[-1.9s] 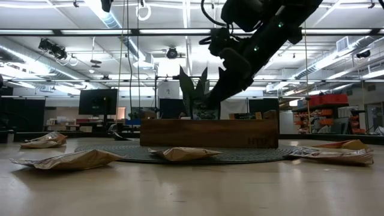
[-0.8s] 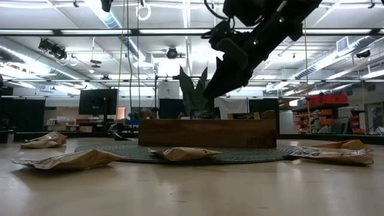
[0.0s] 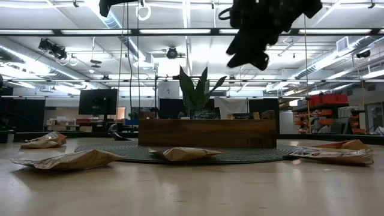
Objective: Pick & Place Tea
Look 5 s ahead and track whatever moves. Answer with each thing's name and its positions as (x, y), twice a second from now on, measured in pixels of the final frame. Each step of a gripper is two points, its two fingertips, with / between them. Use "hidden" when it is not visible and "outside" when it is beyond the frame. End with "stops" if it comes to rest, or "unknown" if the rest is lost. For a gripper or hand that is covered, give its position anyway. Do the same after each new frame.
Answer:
tan tea packet: (333, 156) (333, 156) (333, 156) (333, 156) (333, 156) (329, 154) (310, 135) (279, 94) (225, 52) (194, 34) (185, 25)
robot's right gripper: (229, 53)/(229, 66) (313, 31)/(308, 56) (365, 40)/(366, 70) (362, 116)/(382, 135) (353, 135)/(375, 154) (340, 138)/(361, 158) (353, 147)/(354, 148) (308, 105)/(308, 105) (246, 59)/(246, 59) (213, 42)/(213, 42) (201, 29)/(201, 29)

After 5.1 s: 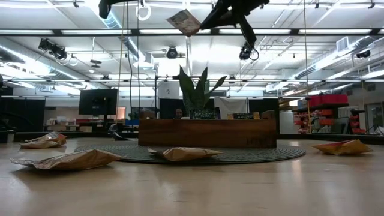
tan tea packet: (184, 23) (182, 2) (182, 1) (183, 0) (179, 6) (174, 19) (170, 56) (163, 83) (171, 101) (171, 116) (171, 116)
robot's left gripper: outside outside outside outside outside (162, 15)/(162, 15) (162, 49)/(162, 49) (155, 76)/(155, 76) (163, 92)/(163, 92) (163, 110)/(163, 110) (163, 110)/(163, 110)
robot's right gripper: (200, 27)/(200, 27) (195, 7)/(195, 7) (195, 5)/(195, 5) (194, 2)/(194, 2) outside/(196, 1) (222, 4)/(226, 12) (227, 8)/(231, 16) (228, 12)/(233, 19) (229, 14)/(234, 22) stops

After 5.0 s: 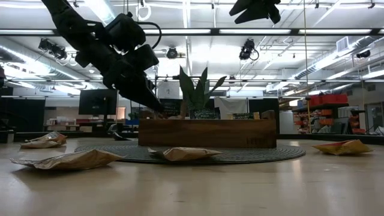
yellow and red tea packet: (343, 147) (343, 147) (343, 147) (343, 147) (343, 147) (343, 147) (343, 147) (343, 147) (342, 147) (337, 146) (329, 146)
robot's left gripper: (163, 110)/(163, 110) (170, 102)/(168, 99) (178, 65)/(179, 59) (177, 37)/(177, 24) (180, 23)/(181, 6) (180, 10)/outside (178, 3)/outside (178, 1)/outside outside outside outside
robot's right gripper: (230, 15)/(235, 22) (230, 15)/(235, 23) (233, 17)/(237, 26) (249, 22)/(252, 35) (286, 21)/(286, 41) (375, 10)/(378, 39) outside (363, 98)/outside (349, 136)/(372, 153) (341, 134)/(363, 148) (319, 92)/(339, 110)

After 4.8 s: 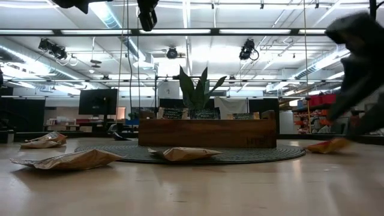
yellow and red tea packet: (329, 146) (330, 146) (331, 146) (331, 146) (331, 146) (331, 146) (328, 147) (318, 145) (302, 112) (279, 76) (253, 74)
robot's left gripper: outside outside outside outside stops
robot's right gripper: (328, 120)/(347, 135) outside outside (340, 76)/(347, 89) (359, 113)/(372, 127) (357, 140)/(375, 154) (339, 145)/(355, 158) (335, 150)/(336, 150) (316, 101)/(316, 102) (285, 52)/(285, 52) (258, 51)/(258, 51)

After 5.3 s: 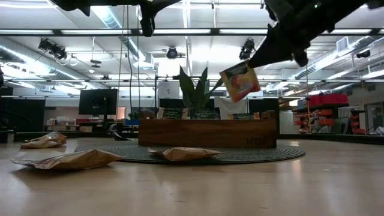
yellow and red tea packet: (240, 81) (242, 101) (245, 113) (247, 121) (246, 123) stops
robot's right gripper: (249, 66)/(249, 66) (253, 91)/(253, 91) (253, 100)/(253, 100) (250, 98)/(253, 102) (250, 70)/(256, 81) (284, 49)/(286, 72) outside/(383, 58) outside outside outside outside

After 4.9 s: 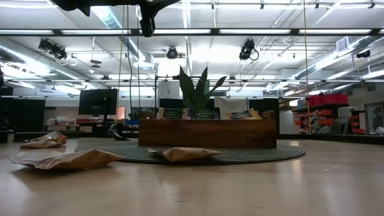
dark tea packet: hidden hidden hidden hidden (287, 26) (238, 15) (214, 10) (206, 10) (203, 11) (203, 12) (202, 17)
robot's left gripper: outside outside outside outside outside outside (186, 8)/outside (190, 11)/outside (197, 5)/outside (196, 3)/(196, 3) (193, 11)/(193, 11)
robot's right gripper: outside outside outside outside (309, 39)/(309, 39) (248, 23)/(248, 23) (225, 15)/(225, 15) (216, 16)/(216, 16) (215, 19)/(215, 19) (215, 19)/(215, 19) (226, 20)/(226, 20)

